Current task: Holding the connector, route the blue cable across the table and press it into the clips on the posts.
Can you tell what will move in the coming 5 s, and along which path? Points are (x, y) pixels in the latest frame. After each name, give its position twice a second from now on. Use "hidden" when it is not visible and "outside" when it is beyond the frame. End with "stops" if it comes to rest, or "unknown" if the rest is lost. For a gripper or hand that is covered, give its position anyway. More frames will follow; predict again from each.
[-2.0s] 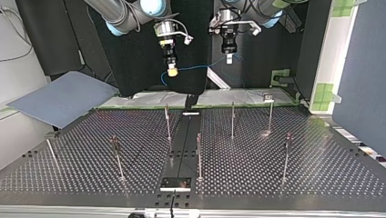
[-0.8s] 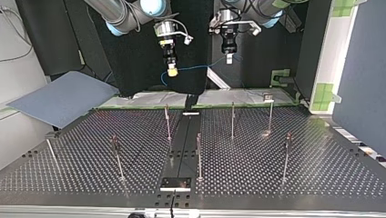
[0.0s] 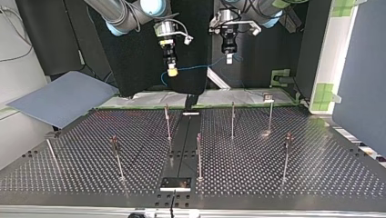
blue cable: (209, 66) (209, 66) (209, 66) (210, 65) (210, 65) (214, 66) (217, 68) (221, 69) (235, 80) (245, 85) (251, 89)
robot's left gripper: (228, 62) (228, 62) (228, 62) (230, 61) (230, 61) (230, 61) (233, 61) (242, 70) (265, 83) (273, 86) (281, 88)
robot's right gripper: (174, 72) (174, 72) (174, 72) (174, 72) (174, 72) (176, 65) (178, 62) (187, 75) (196, 88) (208, 91) (216, 97)

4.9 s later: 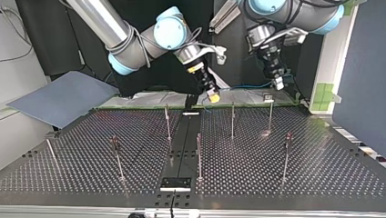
blue cable: (251, 87) (253, 98) (259, 109) (263, 118) (267, 127) (270, 134) (270, 139) (269, 142) (266, 144) (262, 146) (262, 146)
robot's left gripper: (279, 87) (283, 99) (292, 118) (297, 125) (308, 133) (309, 148) (312, 154) (308, 153) (309, 140) (295, 122) (295, 116)
robot's right gripper: (215, 95) (217, 107) (223, 113) (230, 123) (235, 130) (238, 146) (240, 157) (235, 150) (232, 151) (226, 154) (226, 154)

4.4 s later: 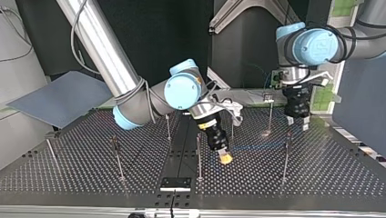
blue cable: (262, 146) (262, 146) (262, 146) (262, 146) (261, 146) (261, 146) (261, 143) (262, 139) (260, 123) (256, 111) (252, 108)
robot's left gripper: (298, 125) (296, 116) (280, 119) (268, 130) (265, 143) (266, 154) (272, 153) (274, 140) (269, 124) (256, 110) (252, 108)
robot's right gripper: (227, 153) (226, 154) (226, 154) (226, 154) (226, 154) (225, 154) (225, 154) (228, 148) (226, 137) (220, 126) (215, 118)

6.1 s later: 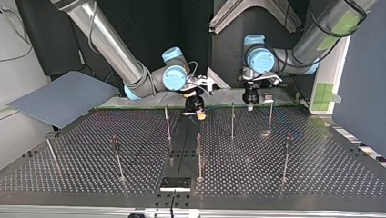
blue cable: (247, 108) (245, 112) (243, 117) (243, 114) (243, 110) (242, 107) (240, 106) (239, 107) (239, 109) stops
robot's left gripper: (249, 109) (249, 117) (252, 127) (254, 121) (250, 109) (241, 102) (226, 96) (219, 101) (215, 107) (213, 116) (214, 122)
robot's right gripper: (203, 112) (199, 116) (195, 120) (192, 121) (188, 123) stops

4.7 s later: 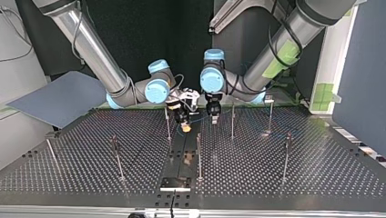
blue cable: (239, 111) (239, 111) (239, 110) (238, 109) (235, 109) (231, 112) (224, 119) (219, 126) (218, 128) (218, 133) (217, 139)
robot's left gripper: (212, 119) (215, 122) (217, 121) (220, 118) (219, 119) (219, 121) (218, 129) (215, 139) (220, 140) (217, 147) (219, 158)
robot's right gripper: (188, 125) (188, 125) (188, 125) (184, 130) (181, 128) (174, 123) (161, 129) (153, 137) (159, 135) (160, 136) (156, 140)

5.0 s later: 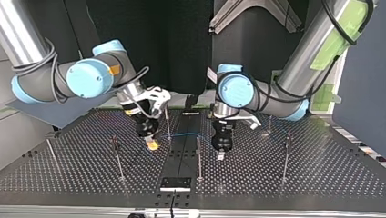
blue cable: (217, 139) (216, 143) (215, 140) (210, 134) (208, 132) (208, 132) (208, 132) (208, 132) (207, 134) stops
robot's left gripper: (219, 158) (225, 164) (227, 157) (222, 139) (211, 122) (186, 125) (178, 133) (172, 141) (169, 154) (172, 154) (176, 153)
robot's right gripper: (156, 140) (147, 146) (146, 146) (142, 148) stops

